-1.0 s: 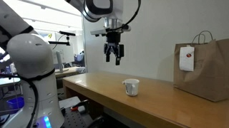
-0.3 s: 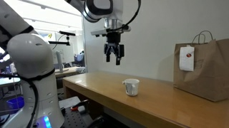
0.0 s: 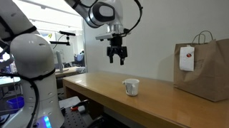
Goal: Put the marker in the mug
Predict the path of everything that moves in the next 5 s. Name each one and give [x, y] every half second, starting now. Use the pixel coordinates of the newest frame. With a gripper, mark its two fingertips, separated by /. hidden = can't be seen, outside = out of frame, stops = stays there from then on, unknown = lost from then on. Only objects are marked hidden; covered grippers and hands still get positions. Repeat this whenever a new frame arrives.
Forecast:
white marker with black cap: [129, 82] [129, 82] [129, 82] [129, 82] [129, 82] [129, 82] [134, 77] [136, 67] [135, 71] [135, 75] [136, 76]
gripper: [122, 65]/[112, 63] [127, 71]/[118, 70] [131, 78]/[124, 76] [132, 81]/[125, 79] [130, 82]/[126, 81] [130, 82]/[128, 81] [135, 77]/[134, 77] [139, 67]/[137, 67] [138, 68]/[136, 67] [138, 73]/[137, 73] [142, 77]/[140, 76]

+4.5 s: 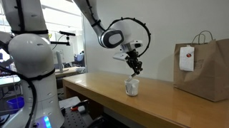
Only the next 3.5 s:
white marker with black cap: [135, 75] [136, 76] [137, 78] [136, 79] [134, 83] [133, 85] stops
gripper: [139, 74]/[137, 73] [142, 77]/[140, 76] [142, 78]/[140, 77] [141, 76]/[139, 76] [140, 77]/[134, 74] [134, 76]/[125, 73] [132, 67]/[122, 66] [134, 62]/[124, 62]

